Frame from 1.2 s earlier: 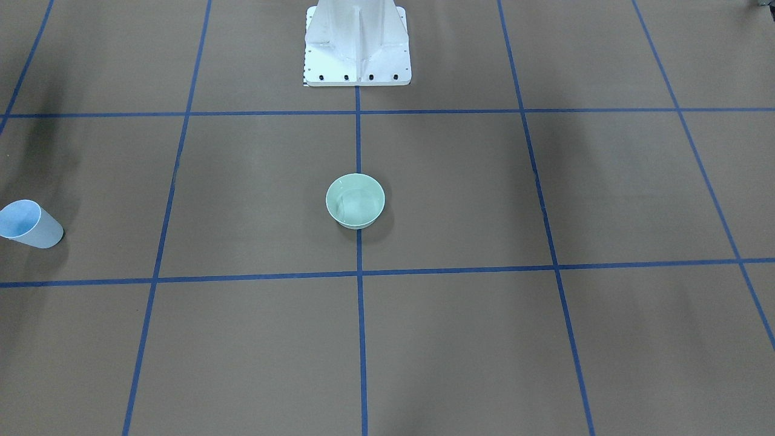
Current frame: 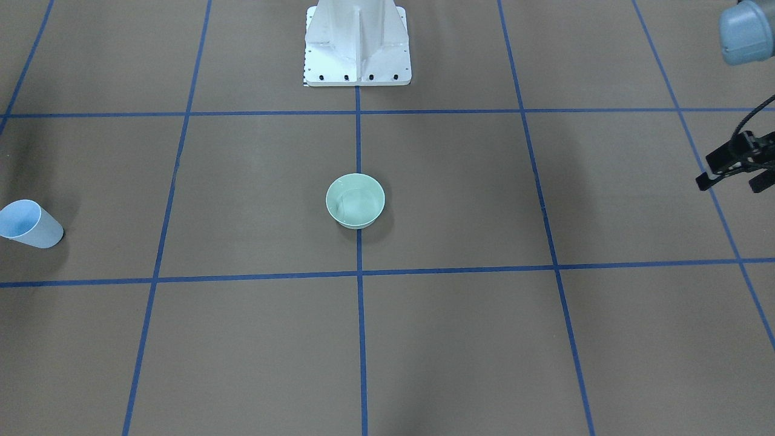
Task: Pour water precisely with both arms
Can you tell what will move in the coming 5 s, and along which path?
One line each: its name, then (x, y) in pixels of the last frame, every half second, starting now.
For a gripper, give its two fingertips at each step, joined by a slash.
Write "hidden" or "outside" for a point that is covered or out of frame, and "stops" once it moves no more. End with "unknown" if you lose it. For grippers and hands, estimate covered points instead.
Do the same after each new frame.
pale green bowl: (355, 201) (355, 201) (355, 201) (355, 201) (355, 201) (355, 201) (355, 206) (381, 212) (470, 210) (578, 203) (626, 198)
robot's left gripper: (752, 189)/(703, 185) (608, 196)/(558, 192) (491, 178)/(445, 174) (424, 186)/(381, 186) (399, 189)/(362, 191) (391, 196)/(368, 197) (378, 202)/(377, 202) (400, 210)/(399, 210) (502, 218)/(501, 218) (619, 214)/(618, 214) (659, 198)/(658, 197)

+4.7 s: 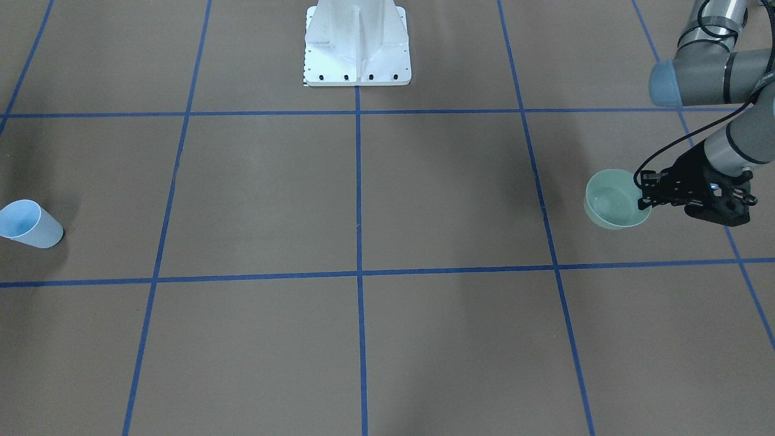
pale green bowl: (618, 200) (631, 197) (644, 193) stops
robot's left gripper: (641, 207)/(640, 207) (665, 196)/(664, 196) (676, 200)/(666, 197) (736, 203)/(700, 194) outside/(744, 192) outside outside outside stops

